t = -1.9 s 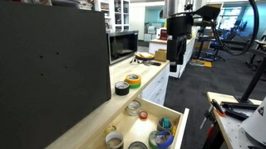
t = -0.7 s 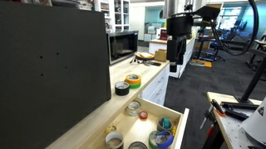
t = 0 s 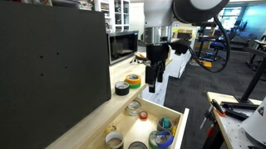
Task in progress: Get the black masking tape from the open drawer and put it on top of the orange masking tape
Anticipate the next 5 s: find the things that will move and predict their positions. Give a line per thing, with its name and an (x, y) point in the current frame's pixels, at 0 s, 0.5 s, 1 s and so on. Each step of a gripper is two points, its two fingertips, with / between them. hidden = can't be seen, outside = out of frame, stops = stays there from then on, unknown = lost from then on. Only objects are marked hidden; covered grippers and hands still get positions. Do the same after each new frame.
gripper: (159, 82)/(152, 91) (148, 91)/(140, 102) (147, 91)/(139, 102) (148, 98)/(141, 110) (145, 116)/(142, 132) (145, 121)/(143, 138) (142, 122)/(139, 139) (143, 125)/(141, 141) (143, 129)/(141, 145) (139, 131)/(137, 147) (137, 136)/(136, 147)

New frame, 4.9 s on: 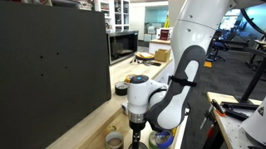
black masking tape roll: (138, 147) (137, 147) (138, 147) (140, 125) (142, 102) (143, 83) (139, 78) (135, 75) (133, 75) stops
gripper: (137, 135)/(136, 147) (136, 140)/(136, 145) (138, 142)/(138, 144) (142, 119)/(142, 121) (145, 91)/(145, 93) (146, 77)/(145, 79) (143, 74)/(143, 75) (138, 69)/(138, 70) (136, 72)/(135, 73) (136, 68)/(132, 73) (139, 59)/(133, 67)

